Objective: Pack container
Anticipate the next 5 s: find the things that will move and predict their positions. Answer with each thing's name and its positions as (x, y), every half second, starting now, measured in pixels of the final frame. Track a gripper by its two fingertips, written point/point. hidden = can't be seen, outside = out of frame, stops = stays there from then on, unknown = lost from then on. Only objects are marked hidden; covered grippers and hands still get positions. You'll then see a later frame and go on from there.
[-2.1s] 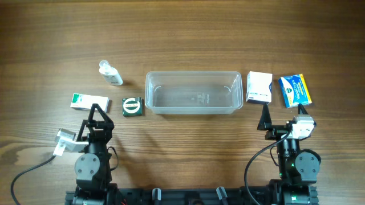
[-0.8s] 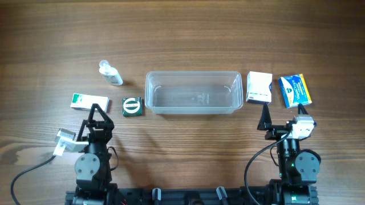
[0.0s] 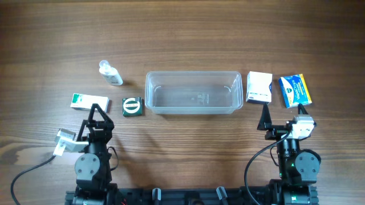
white box with navy trim: (259, 87) (259, 87) (259, 87) (259, 87) (259, 87) (259, 89) (254, 84) (239, 73) (226, 87) (225, 90) (226, 97)
robot's right gripper: (266, 104)/(298, 105) (262, 105)/(292, 104) (261, 93)/(289, 91) (252, 71)/(278, 77) (249, 88)/(273, 94) (251, 88)/(271, 94) (258, 85)/(274, 89) (228, 80)/(247, 81) (219, 89)/(237, 91) (217, 93)/(235, 96) (220, 102)/(239, 102)

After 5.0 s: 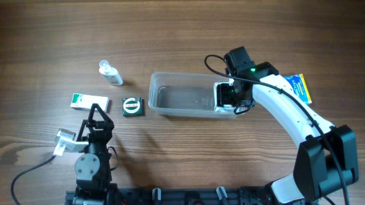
clear plastic container: (197, 95) (203, 96) (203, 96) (210, 96) stops
white box with navy trim: (226, 97) (230, 100) (230, 99) (238, 98) stops
blue and yellow VapoDrops box: (295, 91) (295, 91) (295, 91) (295, 91) (295, 91) hidden hidden (295, 91) (294, 91) (291, 94) (277, 98)
robot's right gripper: (220, 102)/(239, 102) (220, 93)/(233, 93) (218, 100)/(218, 100) (225, 97)/(227, 97) (232, 86)/(233, 86) (233, 95)/(234, 95) (260, 66)/(265, 66) (289, 73)/(318, 79) (280, 85)/(306, 85) (281, 90)/(301, 92) (277, 88)/(295, 96)

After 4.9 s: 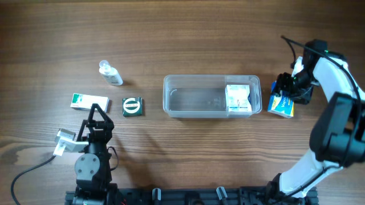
blue and yellow VapoDrops box: (282, 100) (257, 87) (234, 85) (215, 100) (223, 101) (222, 103) (218, 104) stops
robot's right gripper: (274, 94)/(291, 101) (269, 69)/(290, 74) (215, 80)/(235, 81) (204, 94)/(224, 94) (211, 96)/(231, 96) (210, 99)/(232, 98) (206, 100)/(228, 98) (215, 100)/(221, 99) (210, 95)/(213, 94) (257, 53)/(264, 54) (280, 50)/(314, 59)

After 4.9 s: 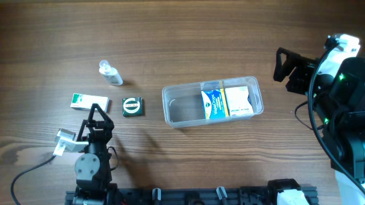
long white and green box: (90, 102) (90, 102) (90, 102) (90, 102) (90, 102) (90, 102) (90, 104) (91, 115) (138, 83) (192, 104) hidden
robot's left gripper: (86, 121)/(95, 105) (87, 118)/(96, 104) (95, 134)/(112, 117) (56, 103)/(87, 83) (67, 122)/(87, 96) (78, 116)/(86, 91) (85, 116)/(93, 97) (87, 120)/(92, 112) (131, 84)/(140, 80) (193, 91)/(202, 91) (191, 97)/(194, 100)
robot's right gripper: (280, 51)/(315, 60) (268, 54)/(300, 64) (300, 67)/(341, 72) (297, 88)/(336, 93) (293, 95)/(332, 100) (291, 99)/(330, 104) stops

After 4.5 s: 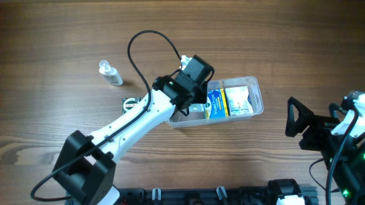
long white and green box: (192, 104) hidden hidden hidden hidden hidden hidden hidden hidden (182, 101) (182, 101)
robot's left gripper: (193, 91)/(202, 91) (191, 97)/(194, 100) (191, 96)/(193, 104) (189, 95)/(191, 109) (198, 114)/(199, 116) (186, 105)/(189, 108) (189, 103)/(192, 108) (189, 102)/(191, 106) (184, 86)/(193, 95) (127, 96)/(146, 96) (117, 106)/(144, 101)

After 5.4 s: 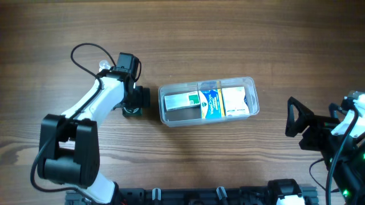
small dark green box: (132, 106) hidden hidden hidden hidden hidden (211, 97) stops
small white bottle: (111, 73) hidden hidden (111, 73) (111, 73) (111, 73) (111, 73) (111, 73) (111, 73) (112, 73) (131, 71)
robot's left gripper: (119, 105)/(145, 103) (126, 113)/(140, 113) (167, 77)/(181, 87) (202, 79)/(209, 93) (220, 99)/(223, 114) (213, 92)/(215, 110) (207, 81)/(216, 107) (101, 60)/(132, 57) (96, 68)/(119, 62) (103, 69)/(114, 66) (105, 71)/(111, 70)

